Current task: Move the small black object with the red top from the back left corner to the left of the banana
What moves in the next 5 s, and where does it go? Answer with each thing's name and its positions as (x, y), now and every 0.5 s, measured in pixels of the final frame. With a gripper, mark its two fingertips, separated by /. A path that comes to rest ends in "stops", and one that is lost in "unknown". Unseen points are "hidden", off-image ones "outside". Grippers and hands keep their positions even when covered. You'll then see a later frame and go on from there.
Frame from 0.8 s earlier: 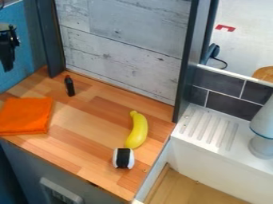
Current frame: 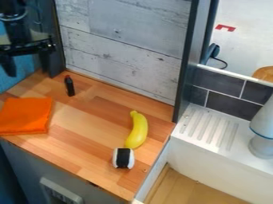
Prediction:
small black bottle with red cap: (70, 86) (70, 86) (70, 86) (69, 86) (67, 86) (67, 72) (72, 90) (84, 112) (94, 130) (96, 135) (96, 136)
black robot gripper: (12, 77)/(46, 71) (37, 74)/(66, 69) (46, 79)/(72, 75) (54, 83)/(77, 79) (59, 84)/(71, 82) (59, 70)/(71, 67) (63, 87)/(77, 85) (74, 111)/(89, 109) (85, 129)/(99, 128) (82, 135)/(102, 135) (77, 137)/(104, 137)

